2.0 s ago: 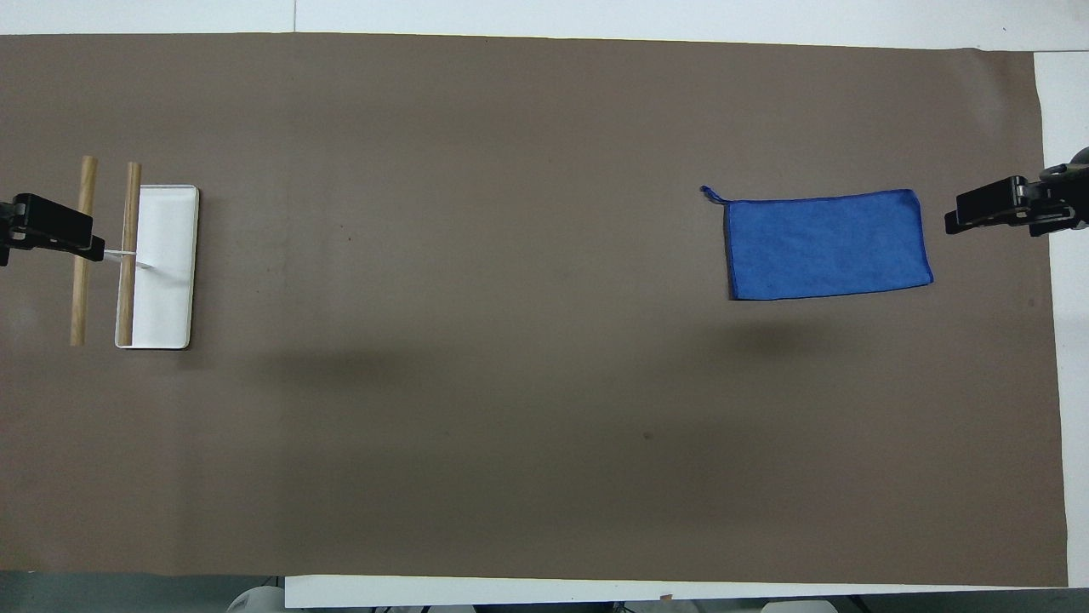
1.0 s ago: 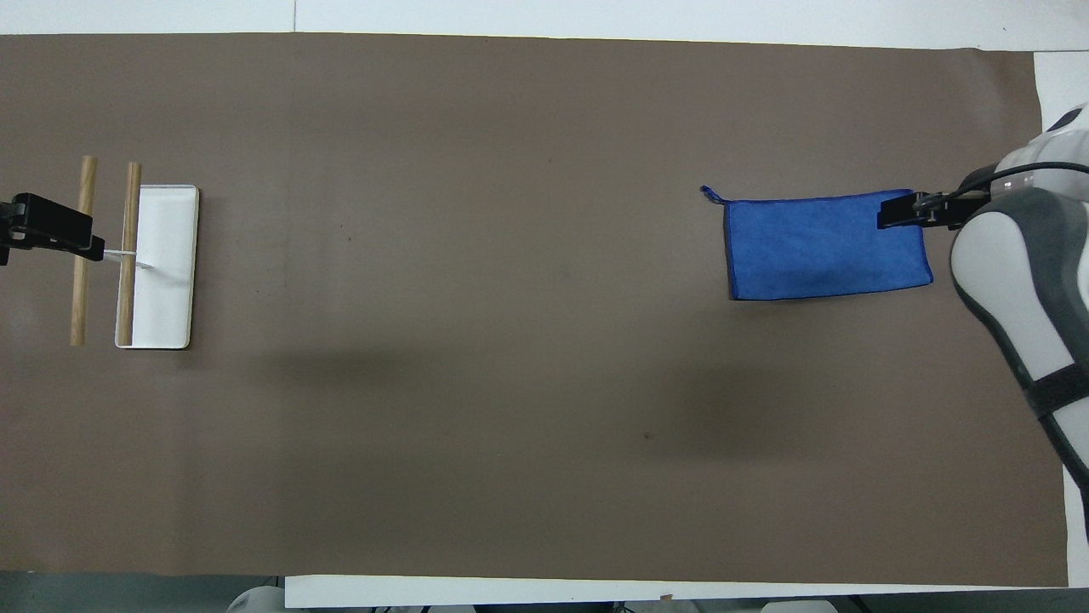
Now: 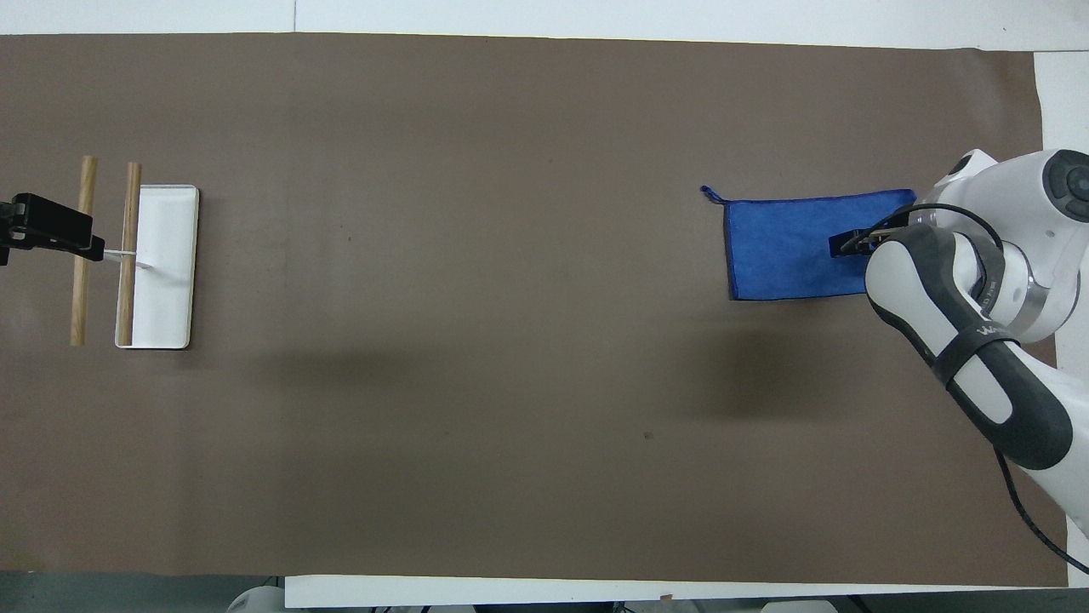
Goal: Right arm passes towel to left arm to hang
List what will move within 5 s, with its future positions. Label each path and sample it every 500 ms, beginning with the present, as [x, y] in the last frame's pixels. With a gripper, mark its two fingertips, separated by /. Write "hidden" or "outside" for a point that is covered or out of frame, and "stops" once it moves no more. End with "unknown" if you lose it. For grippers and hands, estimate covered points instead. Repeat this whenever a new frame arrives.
blue towel: [827, 245] [827, 247] [821, 250] [802, 253] [747, 267] [587, 258] [392, 213] [341, 213] [326, 219] stops
robot's left gripper: [91, 249]/[1, 254] [91, 249]/[1, 254] [91, 249]/[1, 254] [94, 250]/[4, 255] [96, 242]/[8, 266] [154, 213]/[103, 284] [228, 206]/[214, 294] [276, 204]/[271, 289] [278, 185]/[285, 261] [284, 217]/[285, 220] [276, 209]/[276, 211]
robot's right gripper: [885, 243]/[830, 248] [871, 249]/[828, 253] [849, 248]/[841, 249] [846, 255]/[839, 253] [778, 257]/[771, 252] [598, 245]/[593, 236] [414, 190]/[412, 178] [366, 193]/[365, 181] [346, 199]/[345, 186] stops

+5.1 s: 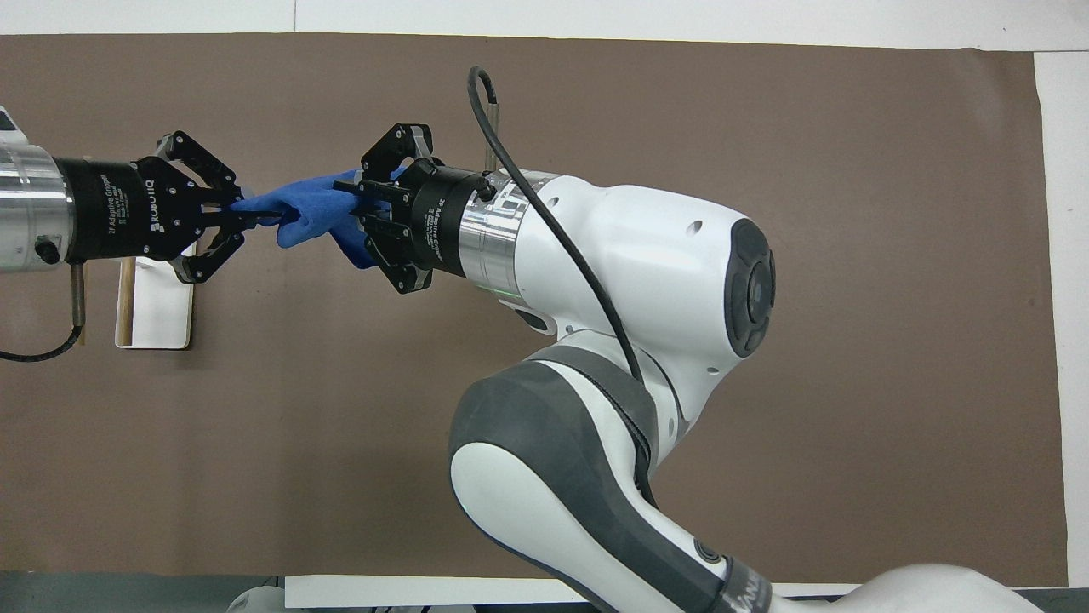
blue towel: [322, 213] [303, 210] [249, 195] [230, 229] [162, 242] [117, 261] [93, 249] [92, 249] [95, 250] [111, 256] [126, 257]
robot's left gripper: [272, 206]/[273, 208] [260, 188]/[260, 190] [213, 147]/[213, 149] [155, 162]/[156, 164] [108, 199]/[108, 201] [29, 216]/[30, 218] outside outside outside outside outside
robot's right gripper: [347, 201]/[346, 184] [357, 240]/[352, 147] [403, 225]/[378, 133] [626, 215]/[561, 179] [884, 209]/[810, 202] [1017, 216]/[936, 209] [1016, 225]/[933, 220] stops

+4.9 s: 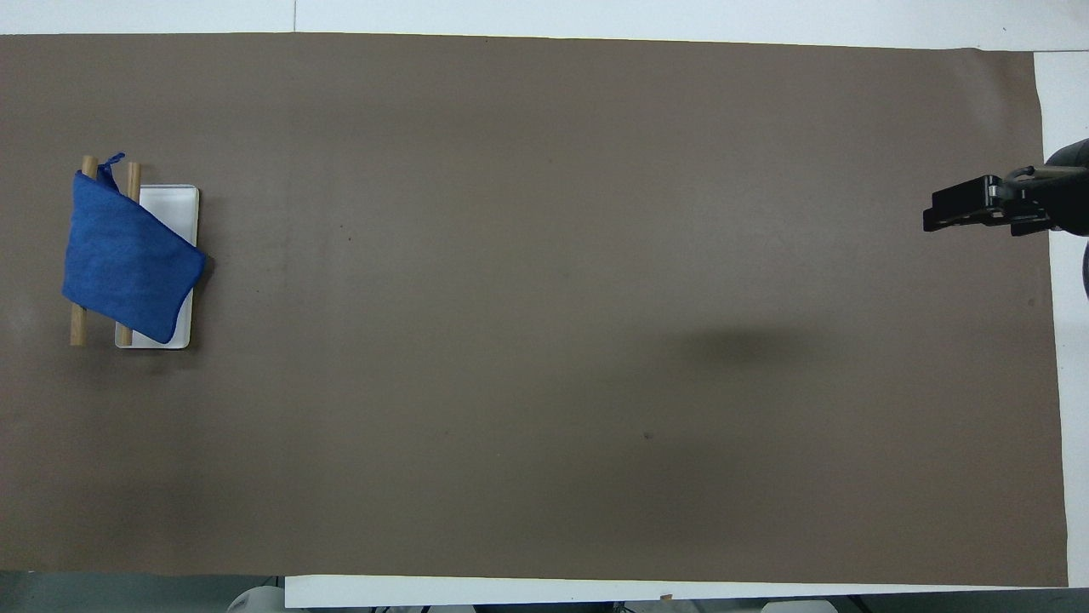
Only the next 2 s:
robot's left gripper: outside outside outside [63, 264]/outside [61, 273]/outside
robot's right gripper: [1012, 226]/[929, 221] [1017, 226]/[935, 221] [1018, 226]/[936, 221] [1033, 228]/[951, 221] [1040, 229]/[958, 221]

